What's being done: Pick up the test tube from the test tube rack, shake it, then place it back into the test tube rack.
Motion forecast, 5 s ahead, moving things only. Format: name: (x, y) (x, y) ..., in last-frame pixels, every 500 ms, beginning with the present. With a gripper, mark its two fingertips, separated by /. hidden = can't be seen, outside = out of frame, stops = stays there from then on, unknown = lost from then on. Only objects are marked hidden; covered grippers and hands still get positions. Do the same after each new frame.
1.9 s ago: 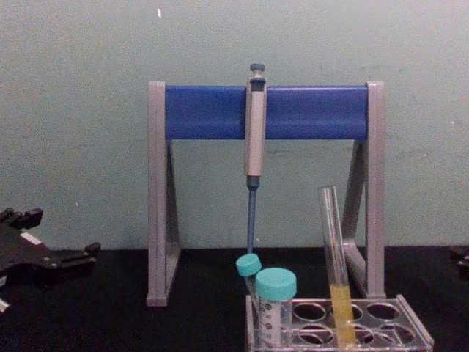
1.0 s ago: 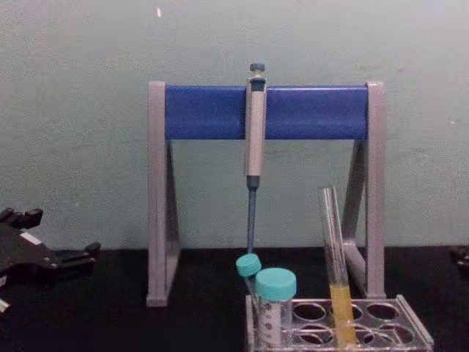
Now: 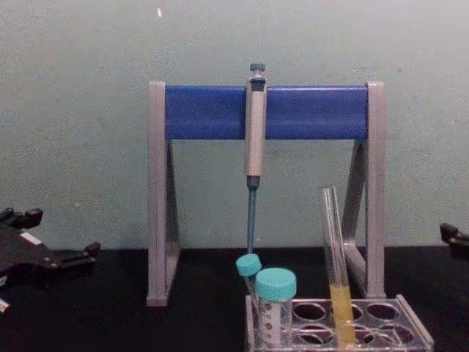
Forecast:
glass test tube with yellow liquid: (338, 276) (338, 276) (338, 276) (338, 276) (338, 276) (338, 276) (338, 276) (338, 276) (338, 276) (339, 275) (346, 255)
robot's right gripper: (448, 232)/outside (395, 191)/(447, 162) (332, 209)/(376, 179) (312, 230)/(354, 205) (312, 235)/(353, 213) (309, 240)/(351, 219) (305, 245)/(346, 221) (306, 244)/(346, 220) (309, 241)/(342, 222) (320, 235)/(334, 227) (323, 234)/(333, 228)

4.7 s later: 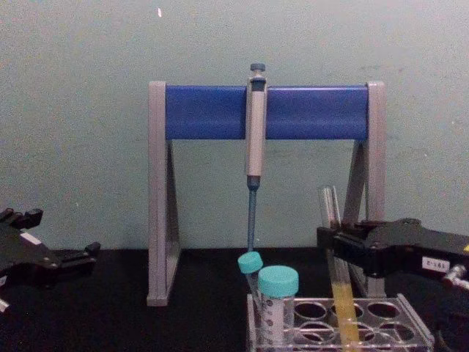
glass test tube with yellow liquid: (340, 274) (349, 242) (359, 210) (367, 183) (372, 176) (378, 169) (389, 155) (391, 153) (388, 170) (430, 175) (378, 165)
robot's right gripper: (323, 234)/(332, 228) (323, 234)/(332, 228) (332, 201)/(342, 195) (367, 133)/(377, 128) (370, 119)/(382, 114) (340, 113)/(350, 110) (403, 125)/(413, 118) (367, 99)/(378, 94) (375, 120)/(382, 117) (420, 123)/(429, 118) (360, 114)/(369, 111)

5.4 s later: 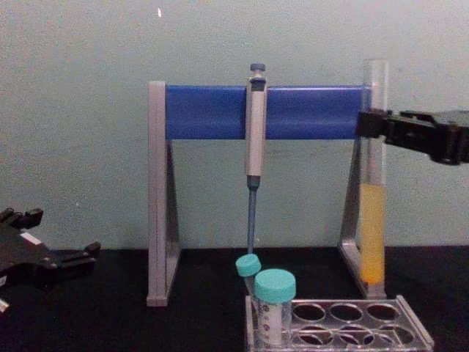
glass test tube with yellow liquid: (374, 172) (409, 167) (391, 158) (377, 168) (368, 178) (362, 196) (355, 217) (347, 239) (341, 259) (339, 269) (340, 275)
robot's right gripper: (359, 120)/(367, 116) (403, 121)/(413, 116) (370, 110)/(379, 106) (361, 120)/(369, 116) (360, 130)/(368, 126) (355, 153)/(363, 148) (345, 174)/(353, 169) (336, 197)/(344, 191) (328, 218)/(336, 212) (326, 228)/(334, 222) (326, 235)/(333, 229)

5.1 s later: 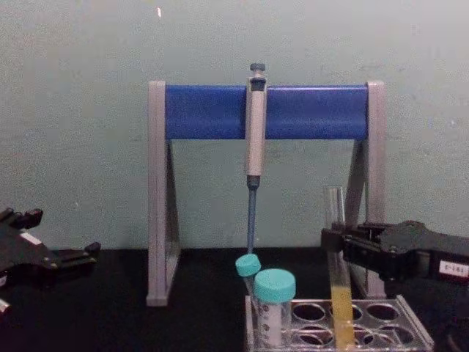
robot's right gripper: (326, 236)/(333, 230) (326, 237)/(333, 231) (326, 237)/(333, 230) (315, 243)/(339, 224) (312, 247)/(344, 222) (326, 209)/(361, 184) (398, 153)/(452, 134) (411, 241)/(465, 227) (407, 259)/(460, 248) stops

